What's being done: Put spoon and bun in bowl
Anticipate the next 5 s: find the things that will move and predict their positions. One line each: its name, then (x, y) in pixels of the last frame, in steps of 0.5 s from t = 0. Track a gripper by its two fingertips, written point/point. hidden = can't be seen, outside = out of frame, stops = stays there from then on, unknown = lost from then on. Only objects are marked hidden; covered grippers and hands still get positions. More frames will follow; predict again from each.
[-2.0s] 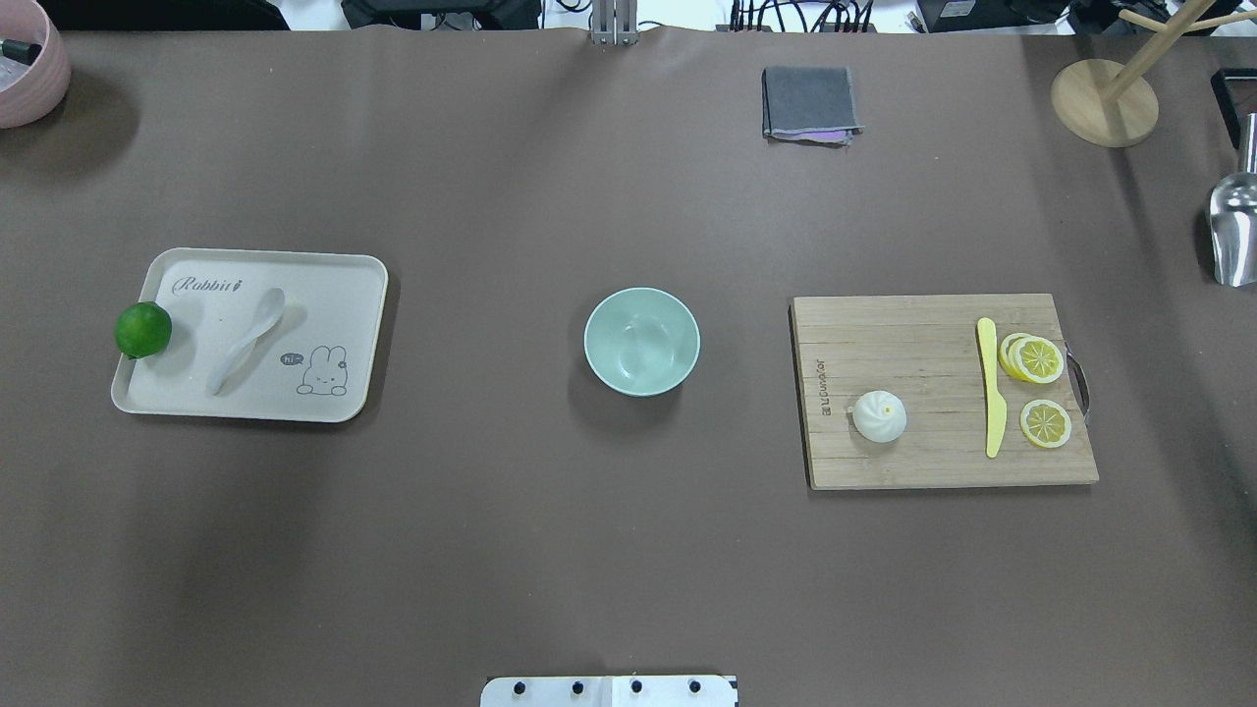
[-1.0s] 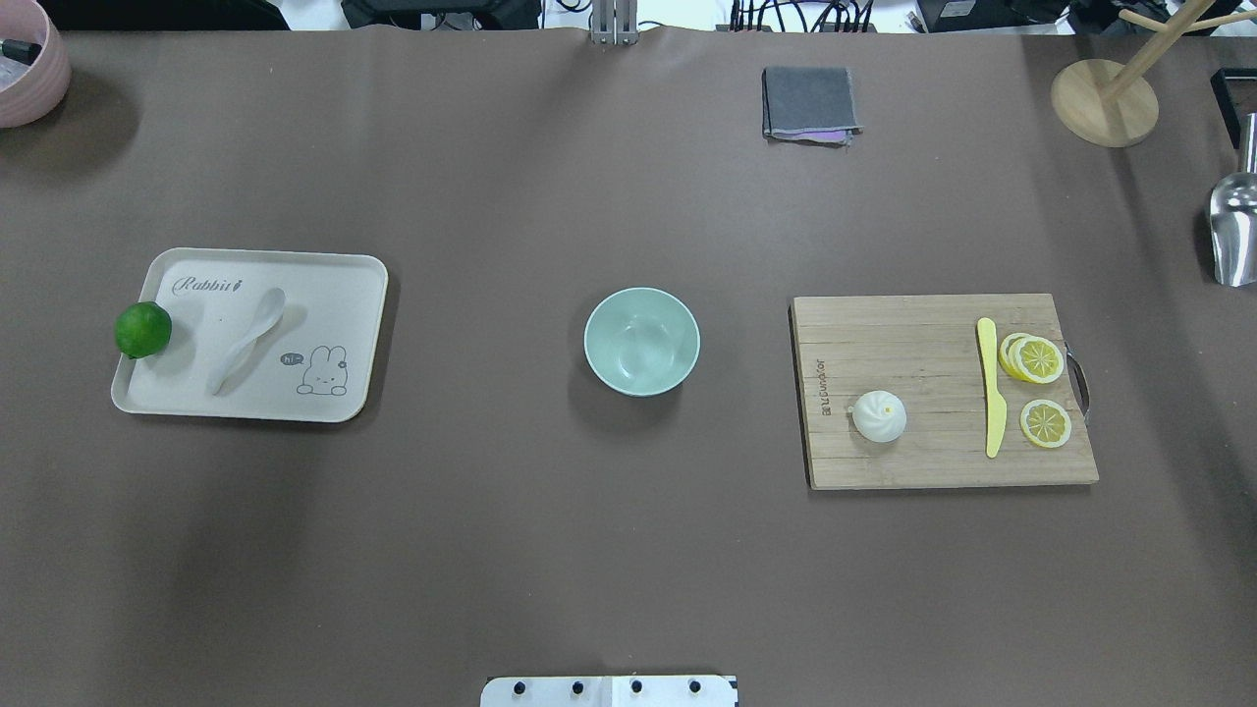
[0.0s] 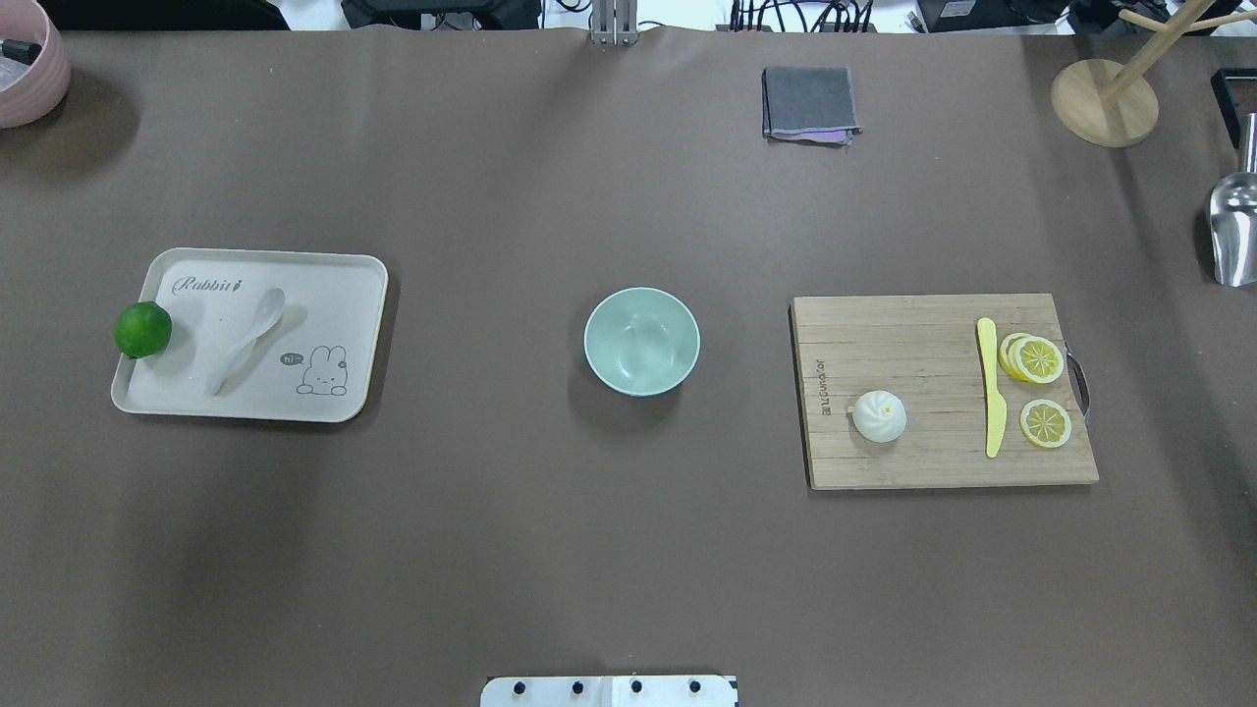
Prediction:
robot's left gripper: outside outside outside outside outside outside outside/(23, 245) (104, 240)/(158, 271) (203, 294)/(255, 329) (213, 309)/(258, 338) (214, 321)/(254, 347)
robot's right gripper: outside outside outside outside outside outside outside (1241, 256)/outside (1226, 249)/outside (1212, 248)/outside (1205, 250)/outside

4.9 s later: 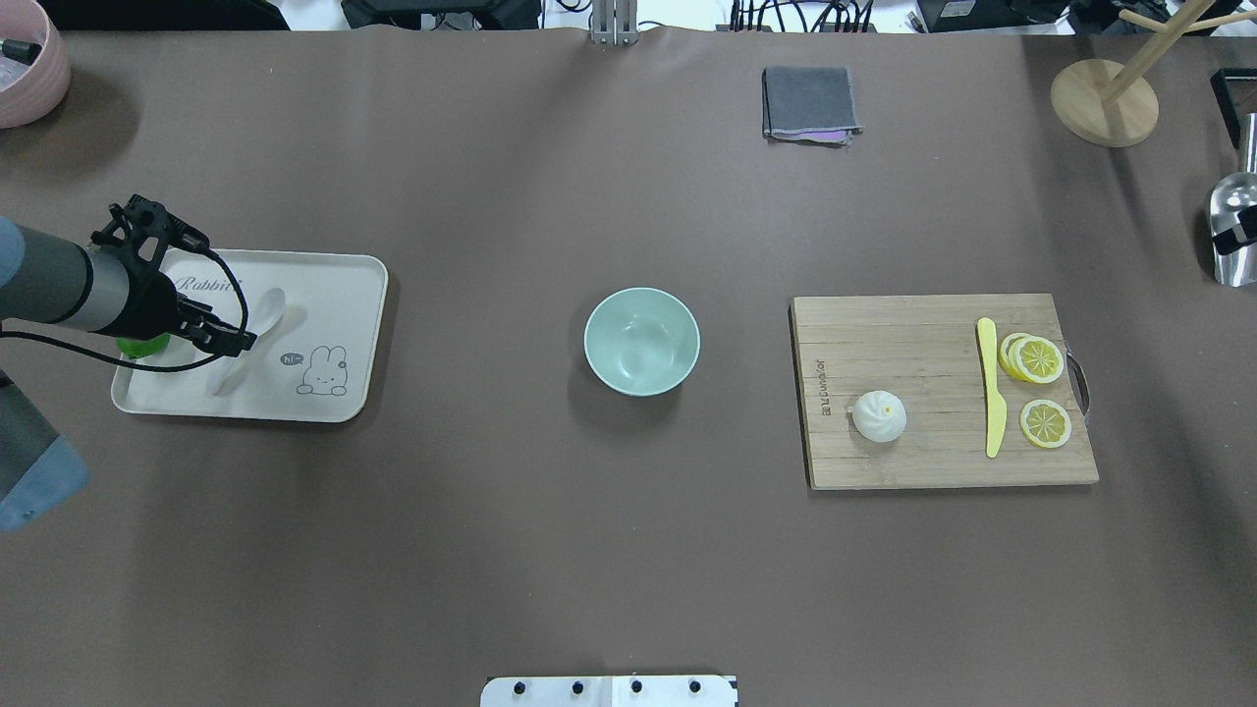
white ceramic spoon: (249, 336) (249, 336) (245, 336) (273, 339) (351, 279) (421, 240) (458, 224) (460, 222) (462, 220) (494, 225) (572, 283)
white steamed bun: (878, 416) (878, 416) (878, 416) (878, 416) (878, 416) (878, 416) (878, 416) (879, 417) (890, 424) (886, 382) (860, 334)
robot's left gripper: (213, 316)/(254, 343) (218, 335)/(257, 361) (230, 352)/(242, 360) (258, 362)/(267, 368) (331, 308)/(341, 312) (425, 263)/(436, 264) (448, 253)/(459, 254) (452, 251)/(463, 252) (453, 248)/(465, 249) (485, 253)/(497, 254) (565, 314)/(577, 315)
robot's right gripper: (1206, 250)/outside (1203, 250)/outside (1201, 248)/outside (1179, 230)/(1242, 227) (1005, 243)/(1075, 242) (856, 343)/(929, 342) (834, 396)/(905, 390) (842, 407)/(907, 401) (863, 417)/(891, 415) (865, 371)/(885, 372) (841, 322)/(852, 323)

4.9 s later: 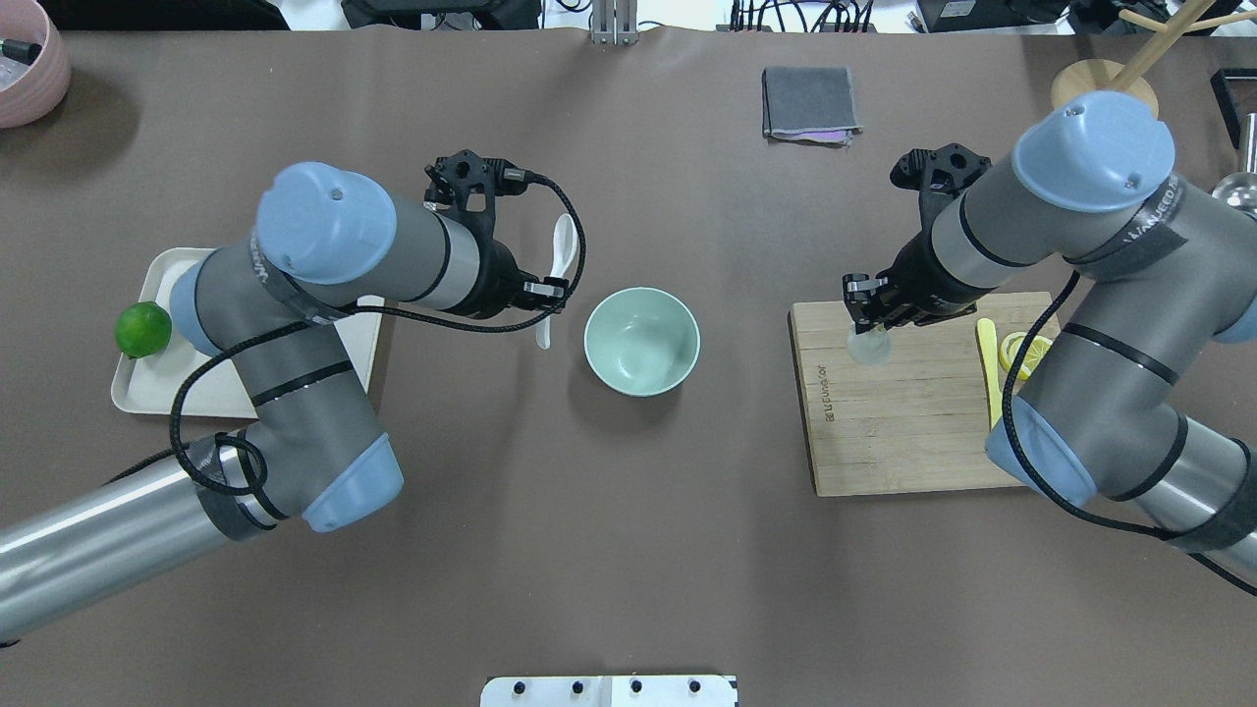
white ceramic spoon: (558, 273) (609, 309) (637, 338) (647, 357) (640, 365) stops
white steamed bun: (870, 340) (836, 319) (821, 313) (783, 309) (709, 304) (668, 310) (665, 324) (668, 334) stops
robot's left gripper: (545, 300)/(557, 302) (603, 338)/(616, 339) (635, 341)/(648, 342) (594, 331)/(644, 341) (418, 238)/(485, 261) (175, 165)/(239, 194) (134, 164)/(199, 193) (121, 166)/(185, 196) (8, 170)/(77, 194) outside outside
robot's right gripper: (853, 332)/(865, 333) (819, 308)/(830, 309) (811, 304)/(822, 305) (778, 295)/(789, 296) (697, 293)/(708, 295) (642, 298)/(663, 302) (596, 291)/(669, 306) (606, 281)/(684, 297) (860, 268)/(939, 267) (1129, 233)/(1208, 223) outside

